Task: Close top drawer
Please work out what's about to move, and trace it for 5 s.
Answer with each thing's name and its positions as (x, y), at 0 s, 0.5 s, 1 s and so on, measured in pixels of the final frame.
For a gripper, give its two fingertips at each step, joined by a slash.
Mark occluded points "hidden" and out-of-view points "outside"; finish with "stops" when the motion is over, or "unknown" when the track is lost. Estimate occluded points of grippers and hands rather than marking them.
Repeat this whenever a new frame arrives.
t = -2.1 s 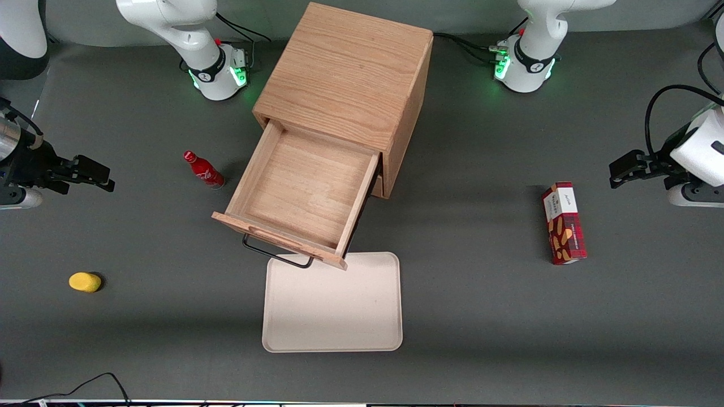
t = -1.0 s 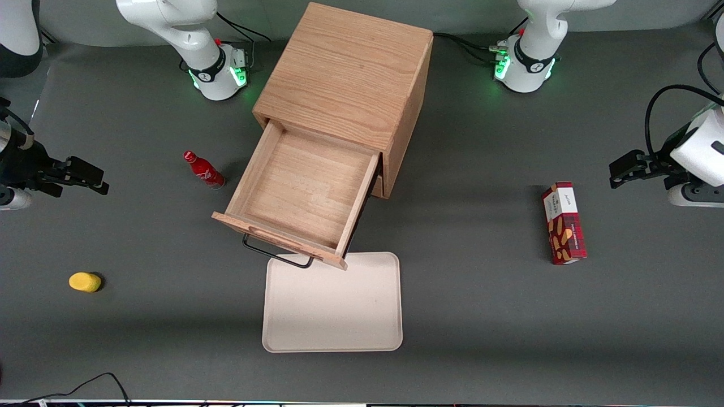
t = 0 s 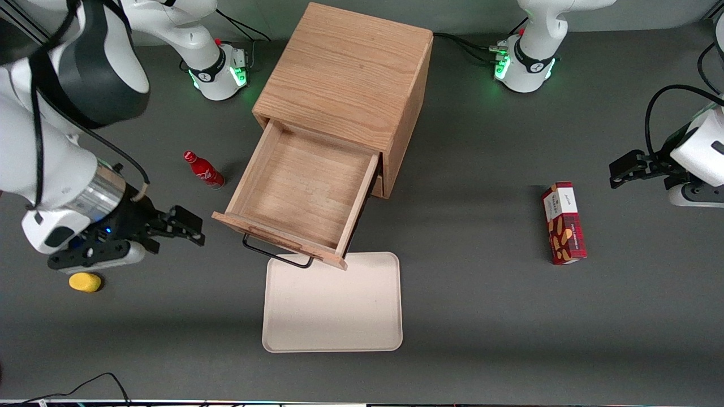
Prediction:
left gripper: (204, 242)/(201, 226) (224, 261)/(223, 244) (237, 259)/(231, 243) (249, 256)/(238, 240) (260, 252)/(245, 238) (269, 247)/(253, 236) (275, 244)/(259, 235) (276, 241)/(260, 232) (274, 237)/(259, 228) (275, 232)/(260, 223) (280, 226)/(266, 217)

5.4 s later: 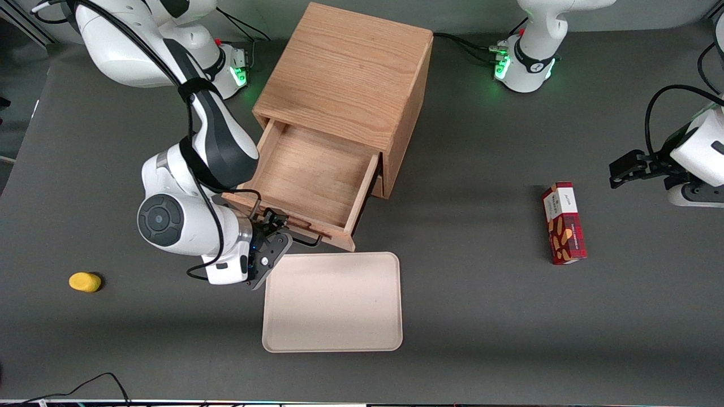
wooden top drawer: (310, 171) (312, 166) (314, 160) (317, 154) (318, 151) (319, 148) (321, 145) (322, 139) (325, 132) (329, 127) (333, 120)
left gripper: (284, 220)/(270, 213) (285, 216)/(271, 208) (289, 210)/(276, 202) (295, 204)/(282, 196) (298, 201)/(286, 194) (299, 199)/(287, 192) (301, 195)/(288, 188) (304, 188)/(291, 181) (308, 180)/(296, 173) (313, 173)/(301, 166) (320, 167)/(307, 160)

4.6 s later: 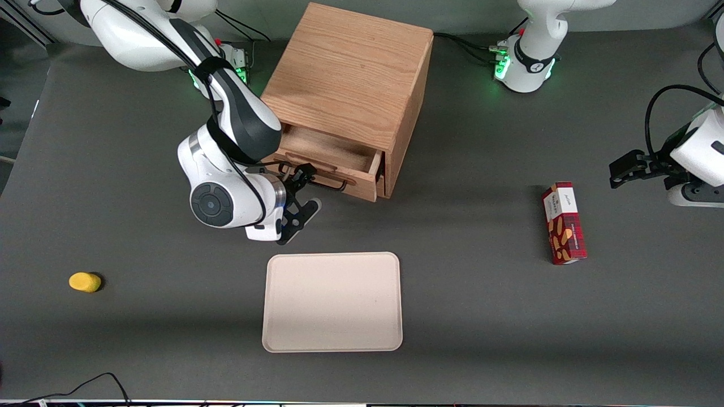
wooden top drawer: (329, 125) (334, 119) (337, 116) (336, 116) (337, 115) (337, 114) (339, 111) (341, 106) stops
left gripper: (315, 172)/(302, 165) (321, 165)/(308, 159) (325, 160)/(313, 154) (324, 161)/(311, 156) (324, 159)/(312, 154) (325, 156)/(312, 152) (326, 152)/(313, 148) (329, 146)/(316, 142) (329, 145)/(317, 140) stops

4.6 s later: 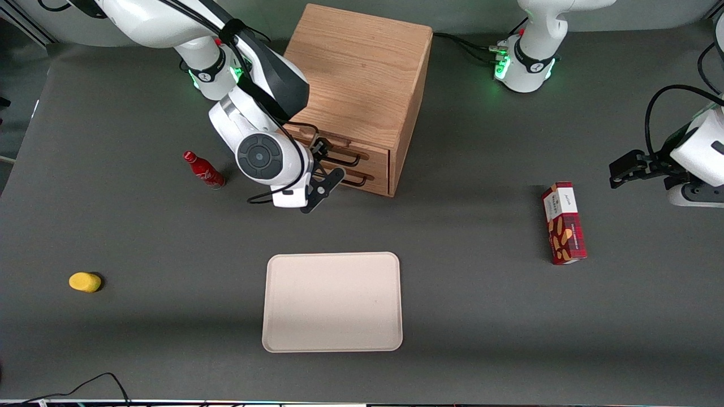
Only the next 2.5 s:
left gripper: (329, 145)/(317, 140) (331, 140)/(318, 135) (328, 132)/(315, 125) (288, 138)/(275, 125) (207, 166)/(199, 149) (139, 185)/(137, 170)

